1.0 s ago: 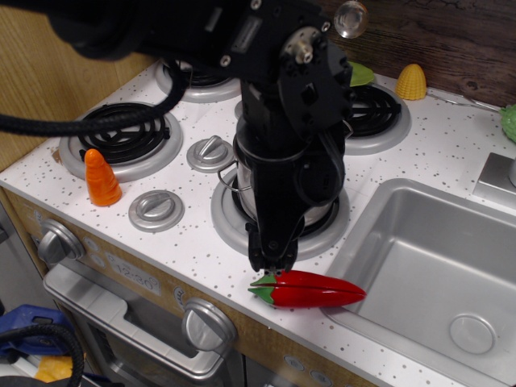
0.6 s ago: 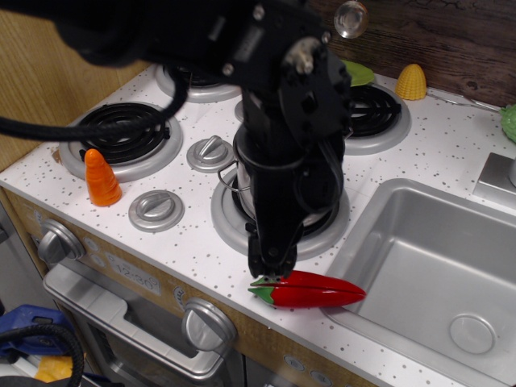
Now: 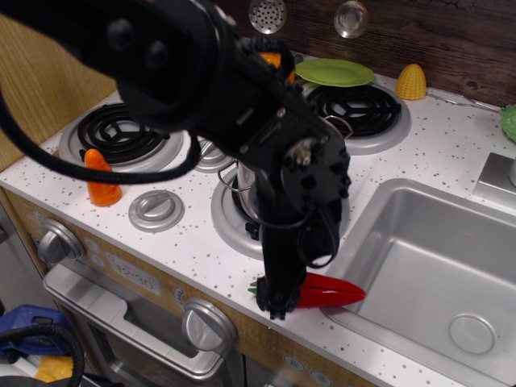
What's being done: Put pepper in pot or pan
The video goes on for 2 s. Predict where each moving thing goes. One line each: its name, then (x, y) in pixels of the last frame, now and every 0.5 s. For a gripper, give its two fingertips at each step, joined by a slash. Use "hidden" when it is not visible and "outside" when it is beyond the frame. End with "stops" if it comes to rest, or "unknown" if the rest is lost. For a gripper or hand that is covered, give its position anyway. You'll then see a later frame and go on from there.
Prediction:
red chili pepper: (309, 290) (309, 290) (302, 294) (278, 181) (252, 108)
black robot gripper: (277, 314)/(294, 260) (283, 335)/(299, 277) (272, 324)/(285, 285) (240, 198)/(253, 164) (215, 122)/(230, 89)

